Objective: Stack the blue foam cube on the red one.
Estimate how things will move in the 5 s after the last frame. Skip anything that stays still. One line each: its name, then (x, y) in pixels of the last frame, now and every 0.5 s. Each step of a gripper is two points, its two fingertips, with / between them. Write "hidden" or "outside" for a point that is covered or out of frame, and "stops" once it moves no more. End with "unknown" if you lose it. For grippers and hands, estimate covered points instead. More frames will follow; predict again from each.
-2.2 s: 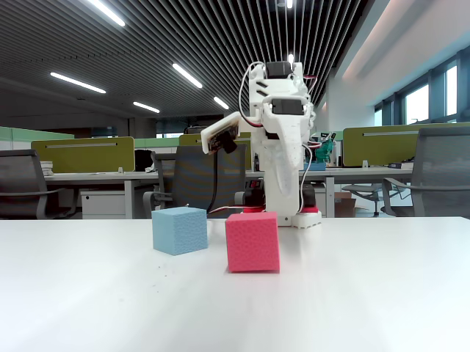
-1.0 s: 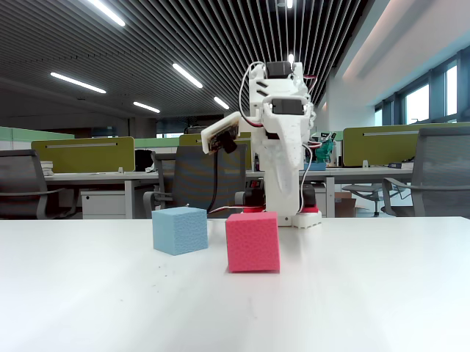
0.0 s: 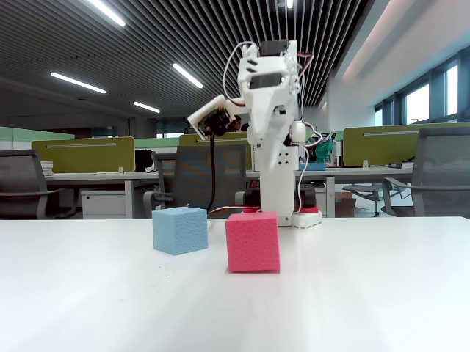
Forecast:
blue foam cube: (180, 230) (180, 230) (180, 230) (180, 230) (180, 230) (180, 230) (181, 230) (178, 228) (176, 227) (157, 188) (191, 143)
white robot gripper: (258, 139)/(269, 170) (187, 130)/(228, 155) (145, 140)/(196, 160) (149, 171)/(196, 182) (162, 207)/(204, 208) (161, 219)/(202, 215) (157, 224)/(198, 216) (155, 223)/(193, 215) (154, 221)/(189, 213) (134, 178)/(175, 177) (172, 126)/(205, 130)

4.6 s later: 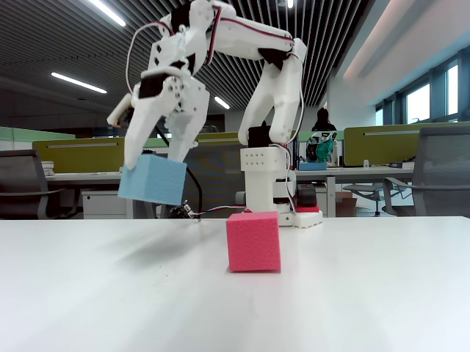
blue foam cube: (153, 179) (200, 134) (236, 144) (251, 178) (254, 190) (253, 192) (245, 191) (244, 192) stops
white robot gripper: (130, 168)/(173, 169) (183, 116)/(214, 120) (222, 131)/(241, 131) (239, 170)/(252, 166) (242, 183)/(253, 177) (241, 185)/(253, 178) (231, 183)/(247, 177) (230, 184)/(246, 178) (226, 176)/(246, 177) (227, 145)/(247, 162) (238, 116)/(251, 142)

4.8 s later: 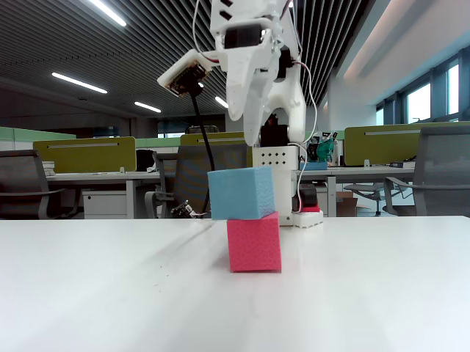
white robot gripper: (235, 120)/(250, 144) (242, 111)/(253, 138) (249, 103)/(256, 131) (245, 123)/(251, 151) (243, 144)/(250, 166) (243, 157)/(251, 175) (243, 161)/(252, 177) (241, 161)/(250, 177) (242, 161)/(250, 177) (244, 159)/(252, 177) (244, 152)/(251, 176)

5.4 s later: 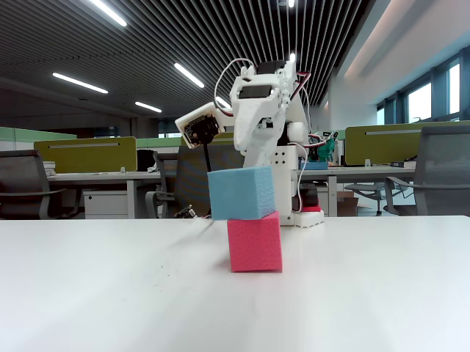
white robot gripper: (239, 149)/(248, 175) (239, 155)/(249, 177) (243, 155)/(252, 178) (249, 152)/(257, 177) (254, 148)/(261, 176) (259, 155)/(265, 181) (263, 165)/(268, 187) (267, 174)/(270, 191) stops

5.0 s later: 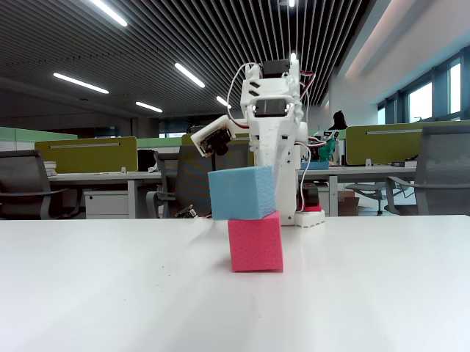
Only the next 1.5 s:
white robot gripper: (267, 176)/(270, 191) (266, 169)/(269, 188) (265, 164)/(268, 185) (264, 158)/(266, 181)

